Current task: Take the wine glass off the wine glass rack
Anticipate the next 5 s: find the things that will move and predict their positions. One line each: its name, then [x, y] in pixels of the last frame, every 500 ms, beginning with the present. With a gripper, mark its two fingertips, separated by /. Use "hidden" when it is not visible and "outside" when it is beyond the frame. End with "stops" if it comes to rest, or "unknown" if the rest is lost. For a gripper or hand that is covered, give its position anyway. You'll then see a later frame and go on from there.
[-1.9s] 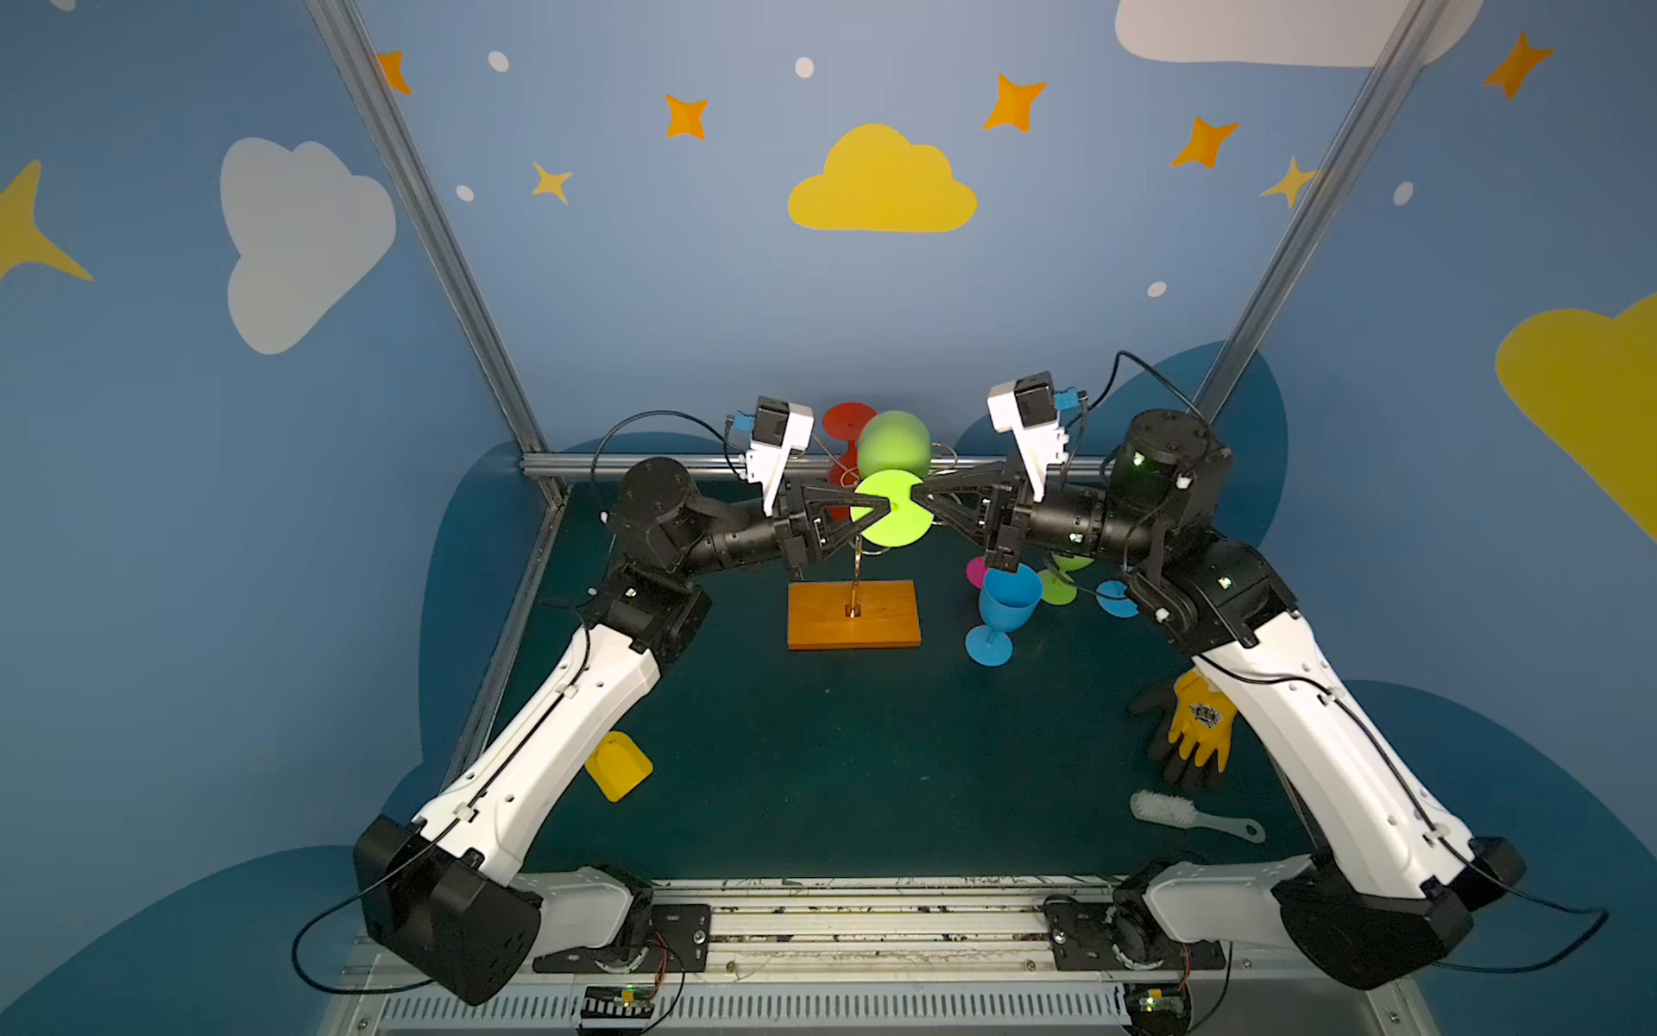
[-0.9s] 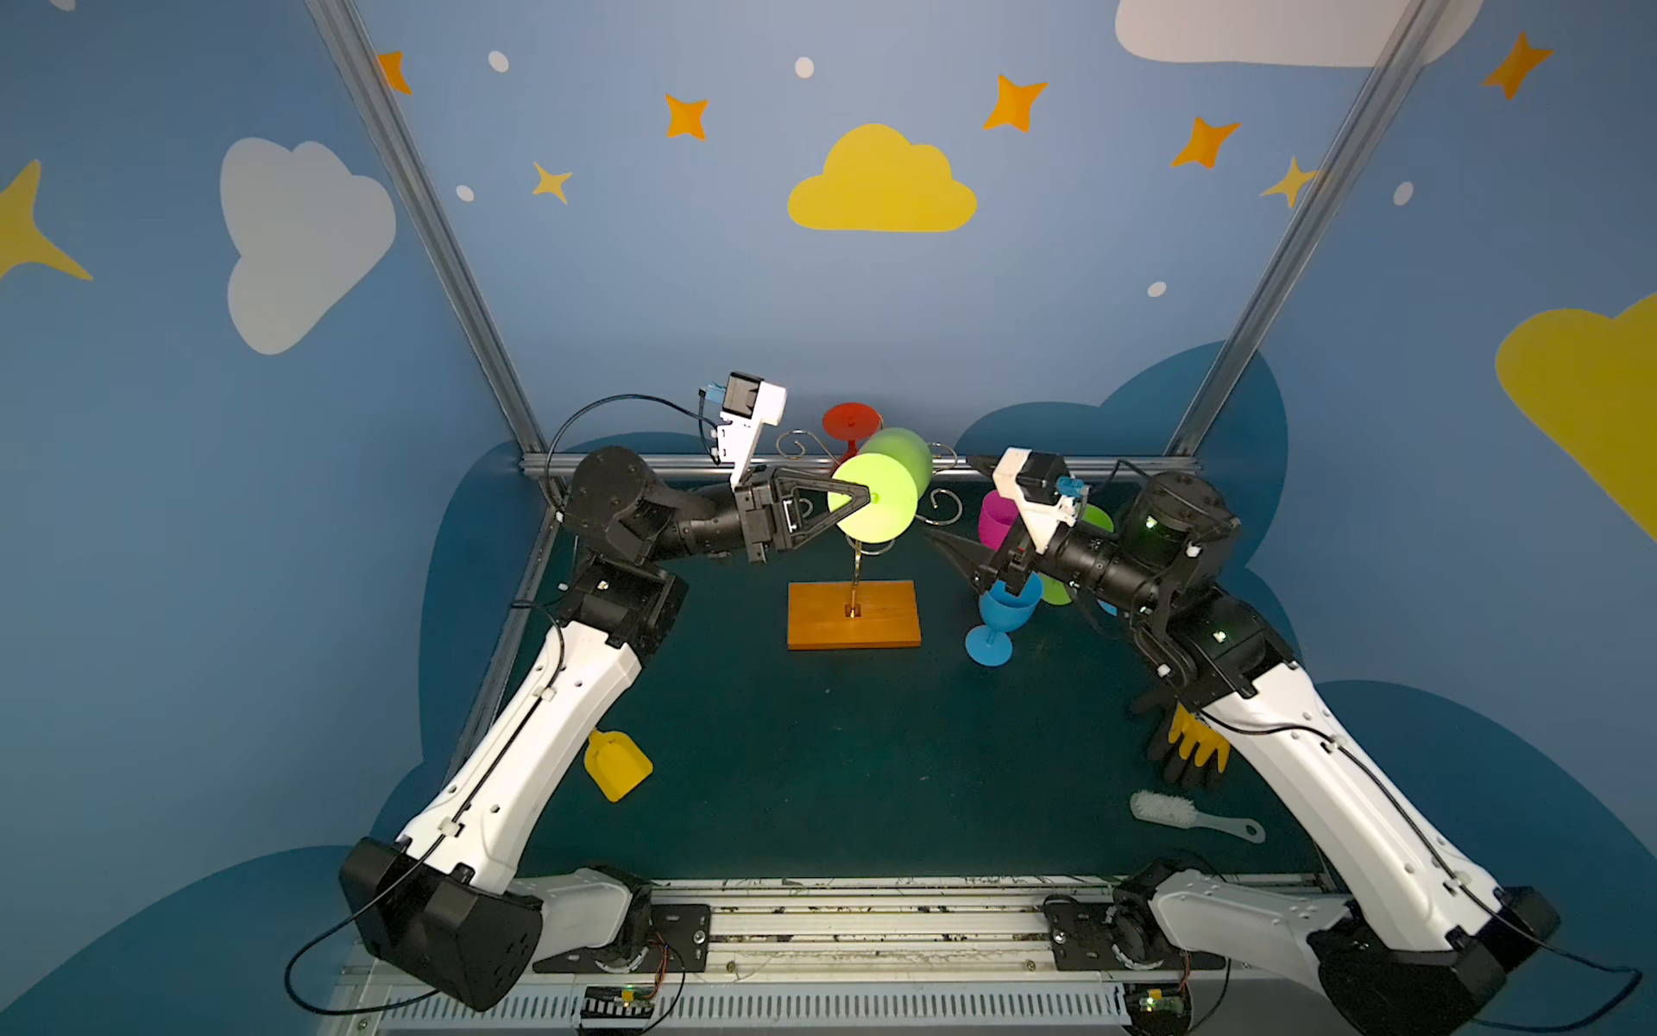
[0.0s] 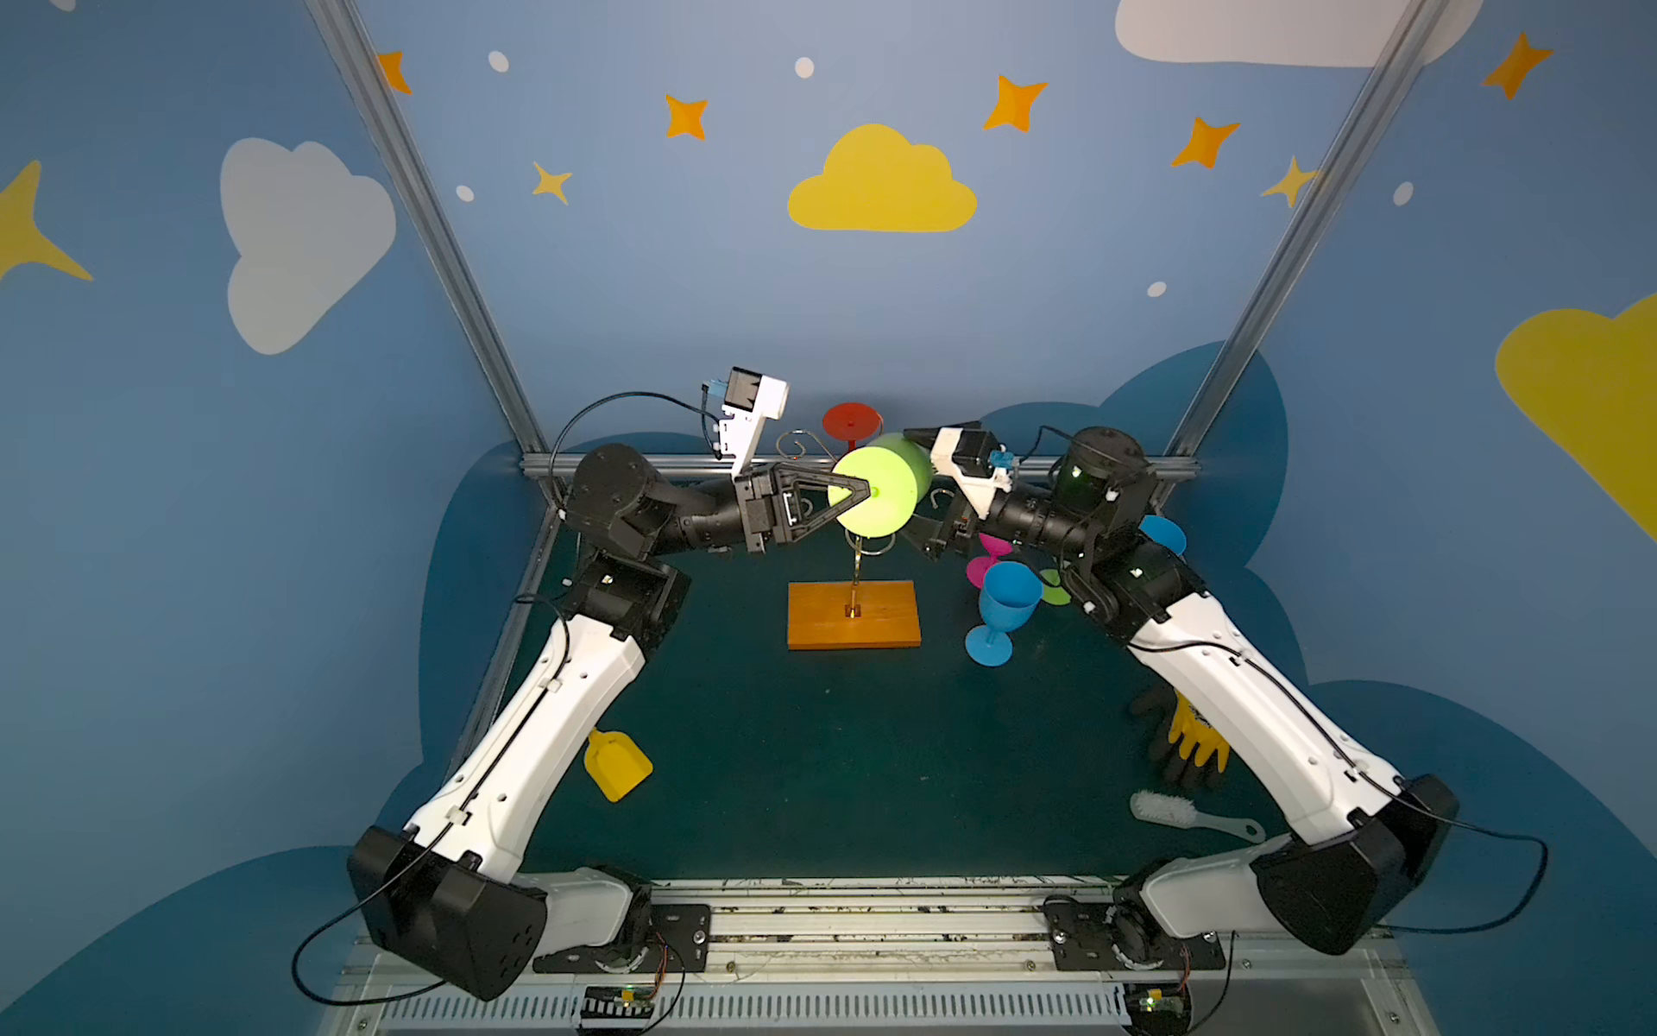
lime green wine glass: [886, 482] [883, 482] [880, 482] [883, 482] [937, 488] [968, 513] [935, 541] [924, 557] [920, 559] [914, 559] [907, 546]
left gripper: [867, 484]/[867, 492] [867, 479]/[867, 487] [870, 477]/[870, 484] [870, 474]/[870, 482] [850, 485]/[848, 500] [849, 523]/[862, 531] [878, 502]/[896, 531] [883, 487]/[893, 497] [868, 487]/[876, 495] [834, 492]/[841, 500] [821, 486]/[828, 493]
right gripper: [904, 433]/[911, 531] [896, 427]/[904, 528] [893, 427]/[898, 526] [895, 439]/[892, 523] [968, 460]/[920, 532] [994, 508]/[948, 557] [973, 557]/[924, 585] [961, 570]/[909, 596] [956, 568]/[904, 594] [979, 539]/[942, 567] [993, 531]/[963, 561]

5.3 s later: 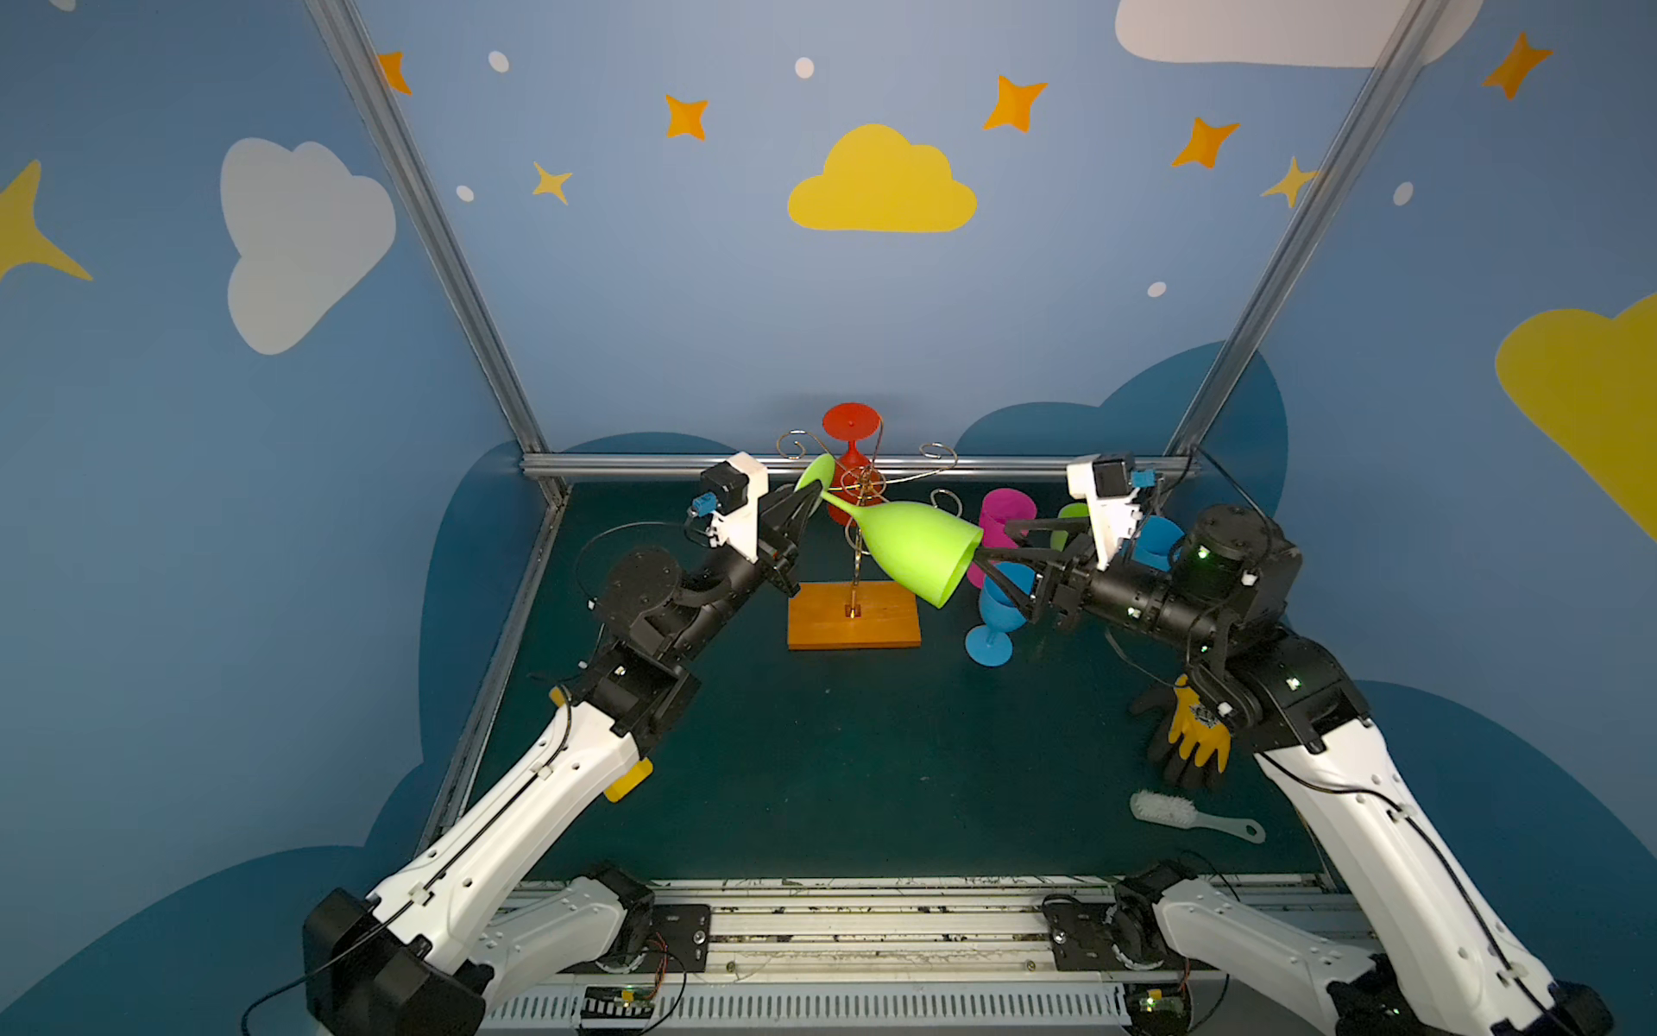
lime green wine glass: [904, 539] [900, 535] [927, 531] [950, 575] [960, 669] [975, 683] stops
left gripper: [813, 482]/[821, 490] [811, 482]/[819, 490] [782, 484]/[794, 490] [719, 487]/[734, 491] [656, 490]/[669, 494] [643, 494]/[656, 496] [636, 495]/[649, 497] [634, 495]/[647, 497] [631, 479]/[644, 483] [677, 419]/[686, 427] [752, 370]/[755, 379]
right gripper: [1002, 526]/[976, 557] [980, 533]/[965, 555] [1002, 537]/[992, 554] [1022, 575]/[1011, 588] [1017, 650]/[1006, 659] [1005, 655]/[997, 663] [992, 660]/[983, 668] [986, 664]/[976, 672] [998, 637]/[991, 646] [1023, 599]/[1021, 608] [1025, 585]/[1025, 593]

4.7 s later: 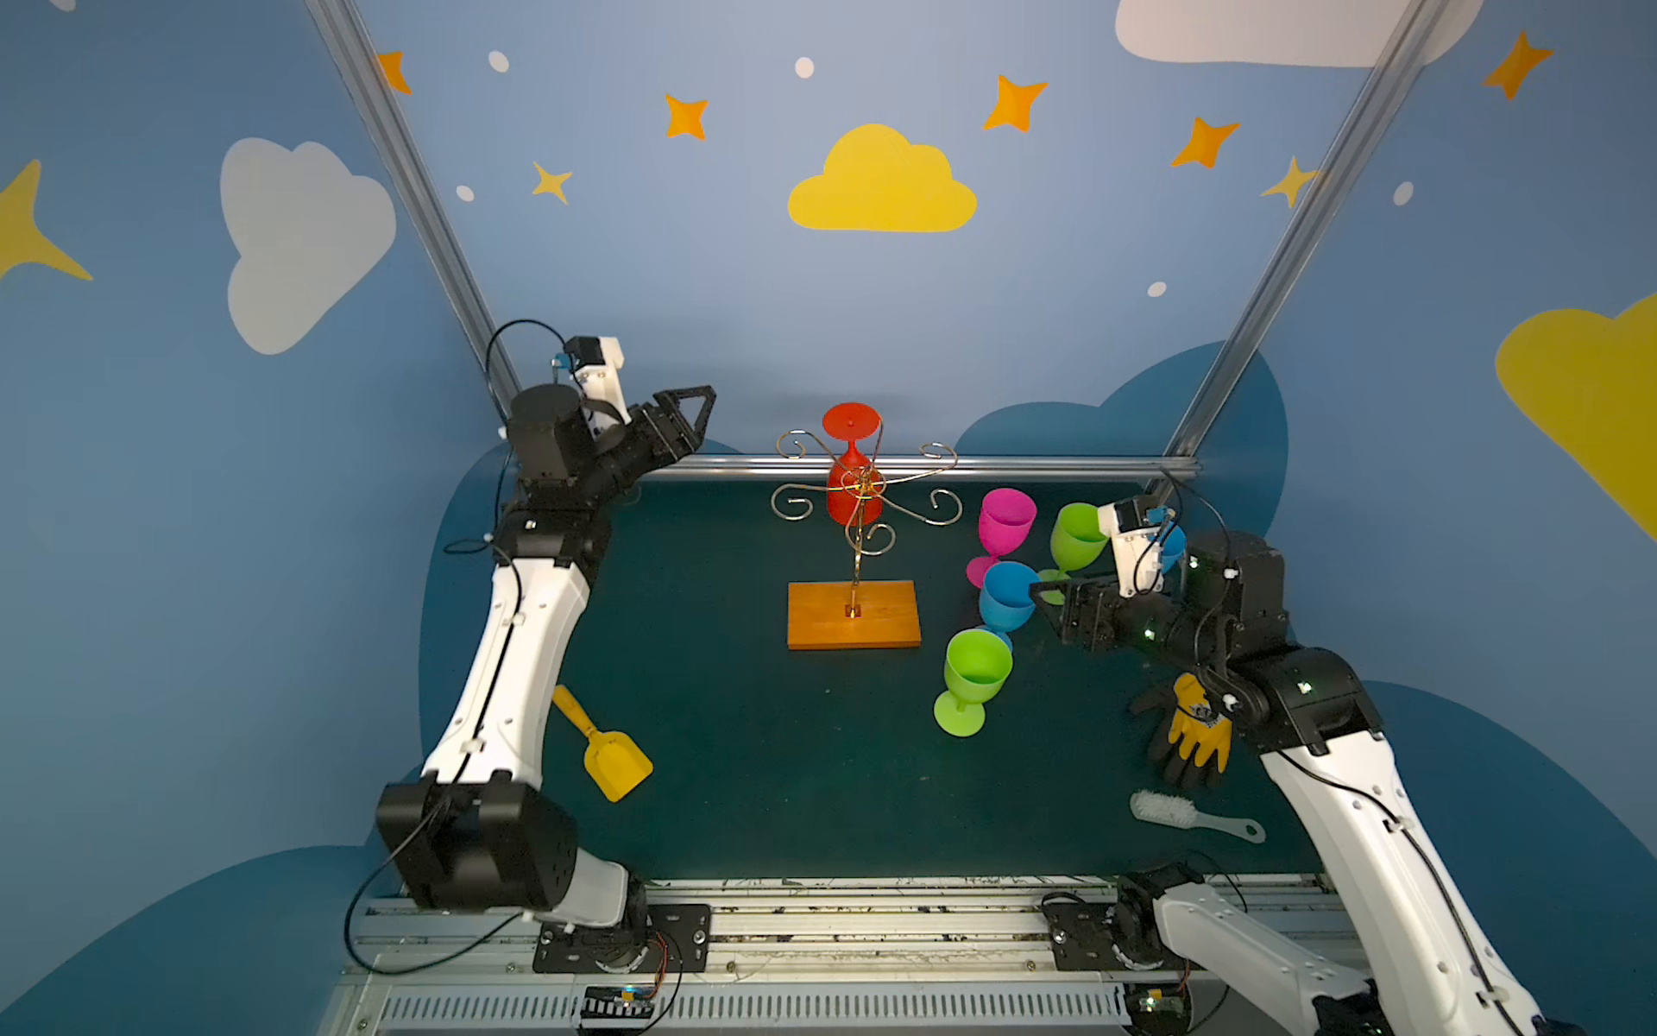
left gripper: [709, 386]/[715, 396] [777, 369]/[779, 377] [823, 388]/[823, 396] [833, 398]/[833, 406] [834, 402]/[834, 408] [836, 414]/[836, 421] stops

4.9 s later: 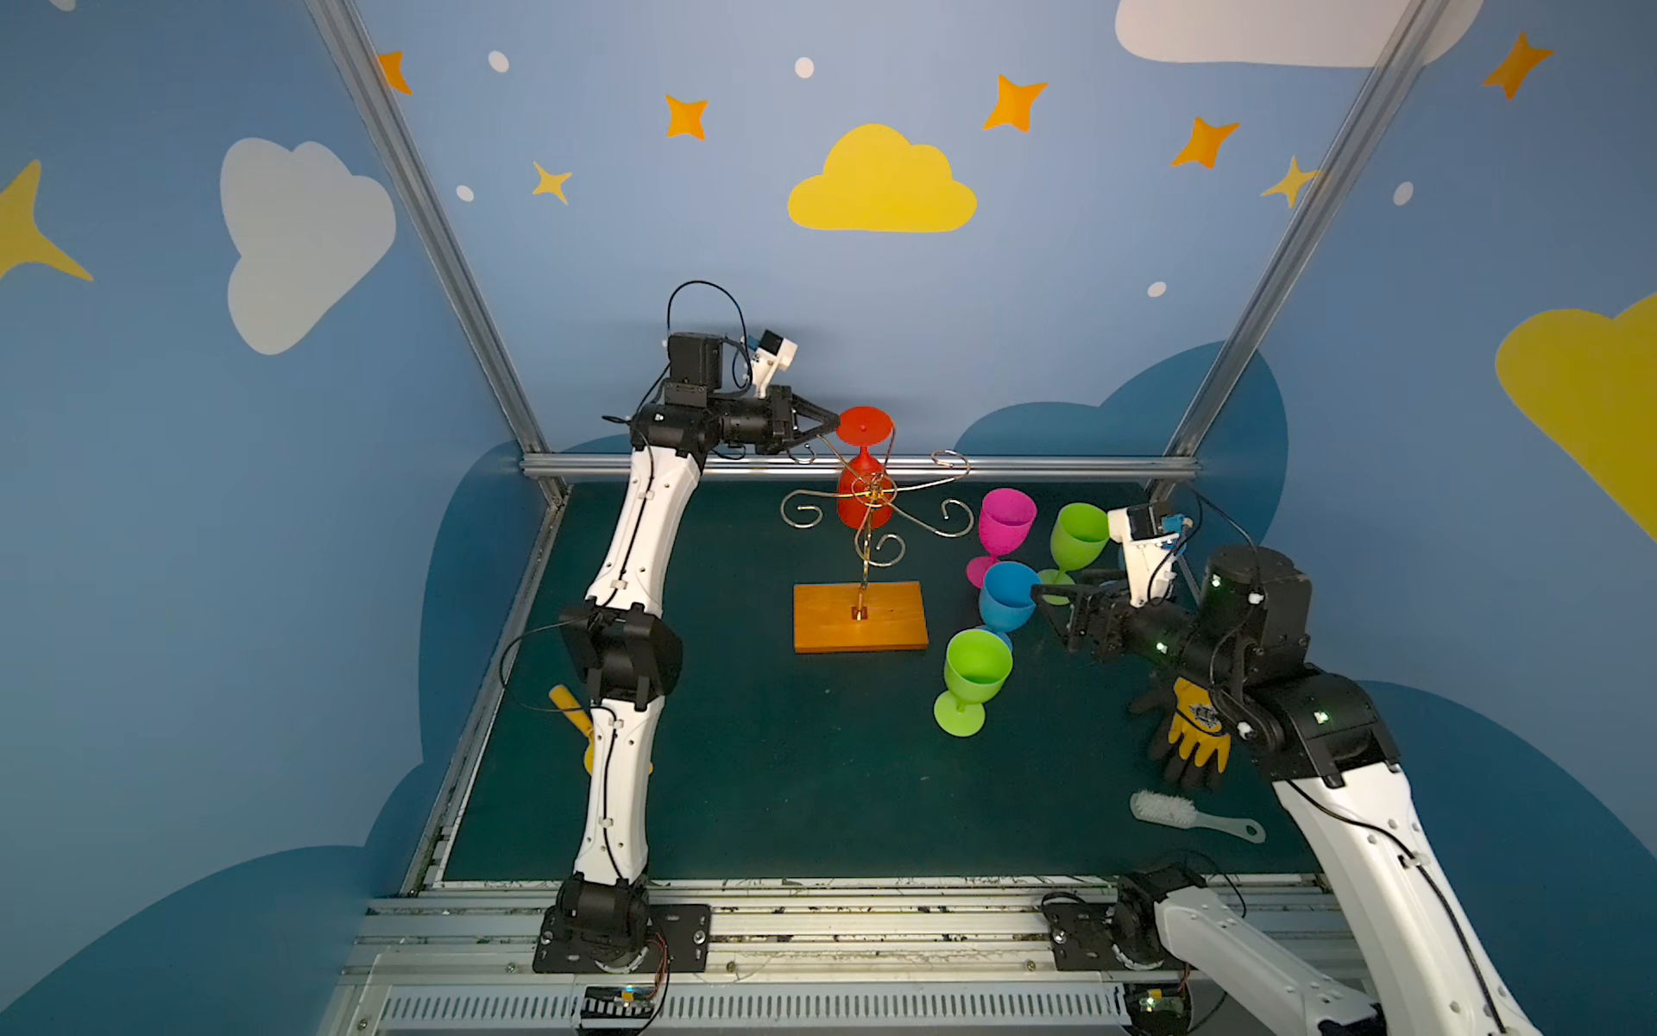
left gripper: [841, 420]/[841, 425] [837, 403]/[837, 409] [832, 387]/[832, 394] [835, 390]/[835, 397] [840, 398]/[840, 405] [845, 404]/[845, 411] [847, 396]/[847, 402] [836, 367]/[836, 375] [812, 337]/[812, 344] [783, 344]/[787, 352] [771, 403]/[774, 411]
right gripper: [1033, 585]/[1033, 596] [1032, 576]/[1032, 586] [1031, 567]/[1031, 577] [1030, 564]/[1030, 574] [1029, 563]/[1029, 573] [1023, 543]/[1023, 554] [992, 460]/[992, 469] [954, 411]/[954, 419] [927, 397]/[927, 405] [920, 400]/[920, 408] [940, 420]/[940, 428]

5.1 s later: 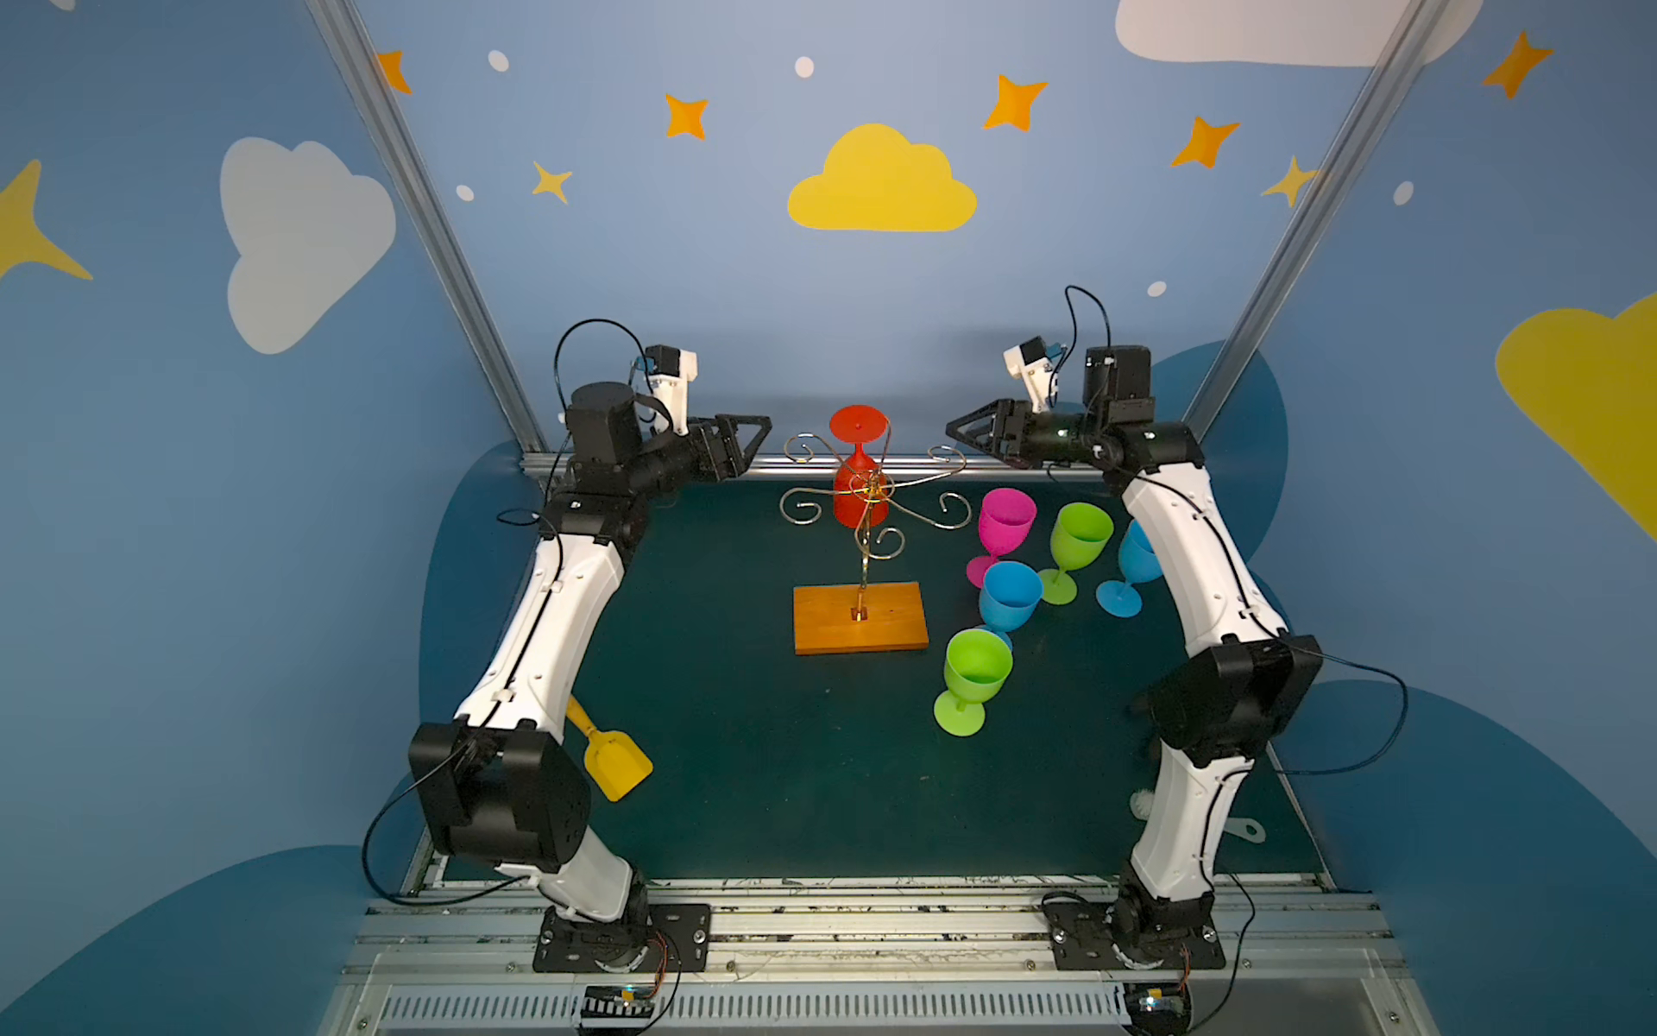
left gripper: [769, 417]/[771, 425] [760, 421]/[764, 429] [751, 425]/[756, 433] [753, 410]/[756, 417] [759, 391]/[761, 401] [790, 376]/[790, 383] [839, 401]/[839, 409] [841, 412]/[841, 420] stops
right gripper: [945, 425]/[945, 433] [945, 436]/[945, 447] [945, 448]/[945, 461] [941, 450]/[941, 461] [937, 453]/[937, 461] [942, 464]/[942, 471] stops

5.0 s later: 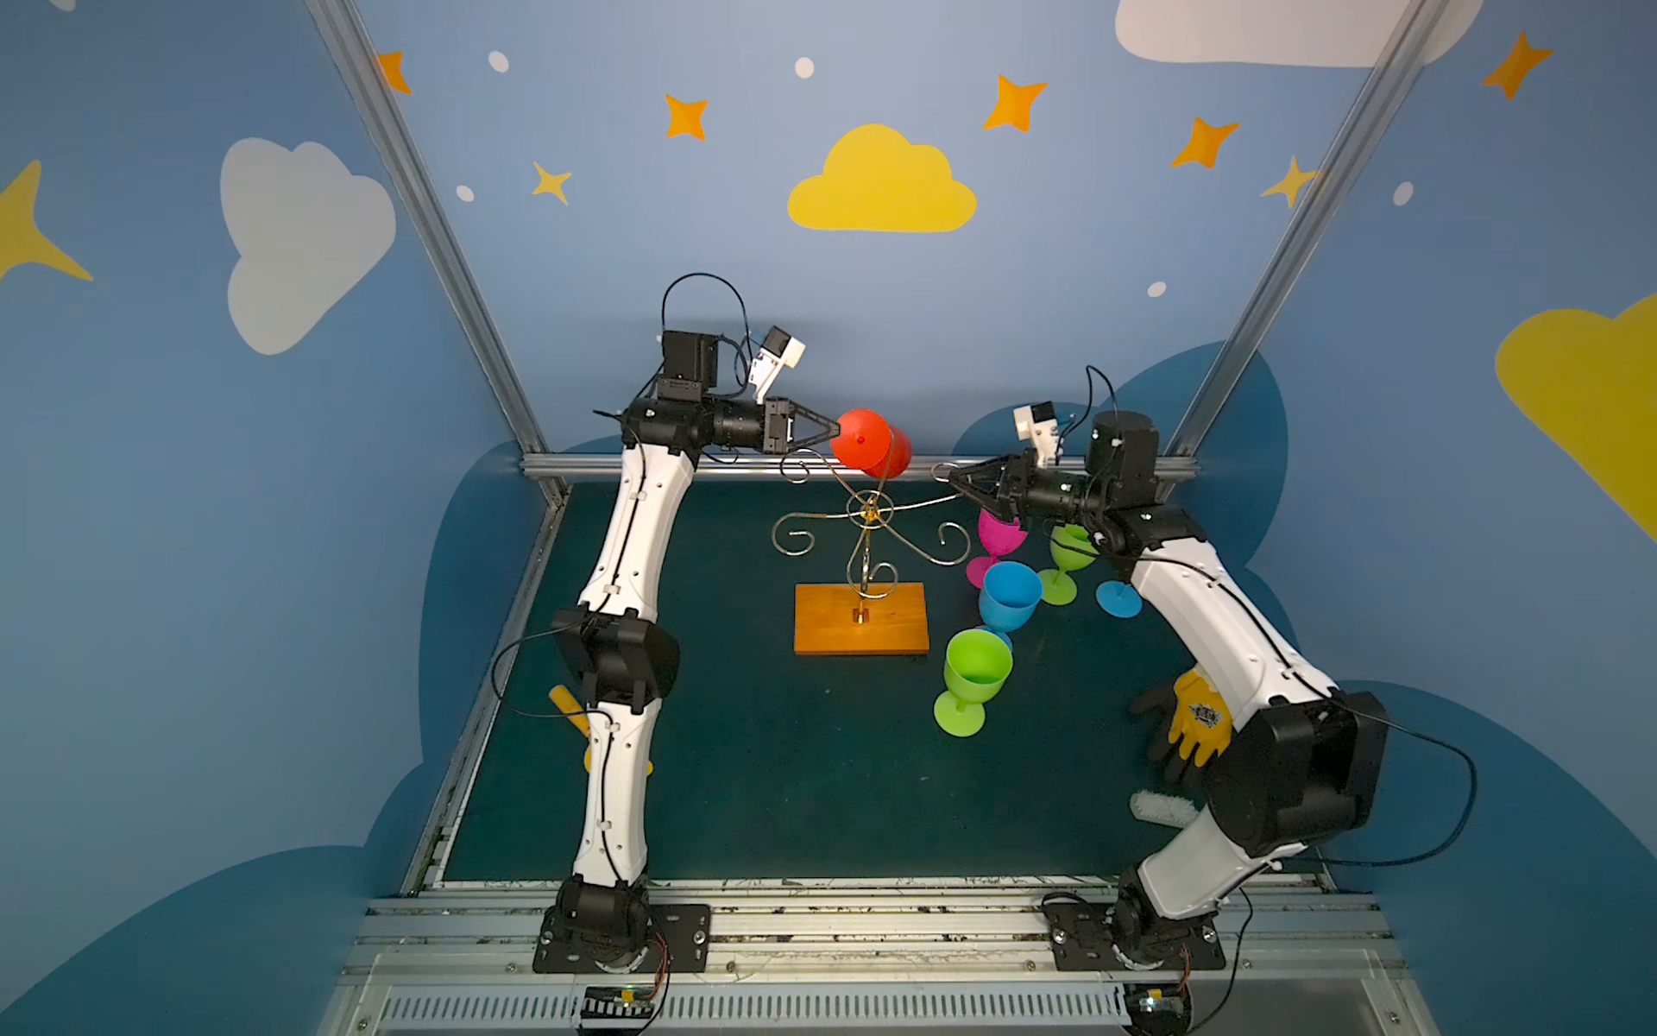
red wine glass: [873, 448] [862, 440] [865, 443] [873, 435] [883, 443] [871, 452] [860, 458] [835, 437] [811, 419] [786, 397] [758, 368]
left gripper: [841, 425]/[841, 433] [836, 412]/[836, 417] [841, 399]/[841, 404] [854, 396]/[854, 401] [862, 399]/[862, 407] [853, 406]/[853, 414] [841, 409]/[841, 417] [817, 391]/[817, 398] [791, 373]/[791, 380] [759, 351]/[759, 358] [722, 321]/[722, 329]
right gripper: [945, 471]/[945, 479] [945, 471]/[945, 479] [945, 471]/[945, 479] [945, 471]/[945, 479] [948, 471]/[948, 479] [949, 468]/[949, 476] [950, 466]/[950, 474] [950, 466]/[950, 474] [952, 464]/[952, 473] [970, 455]/[970, 466] [1008, 441]/[1008, 451]

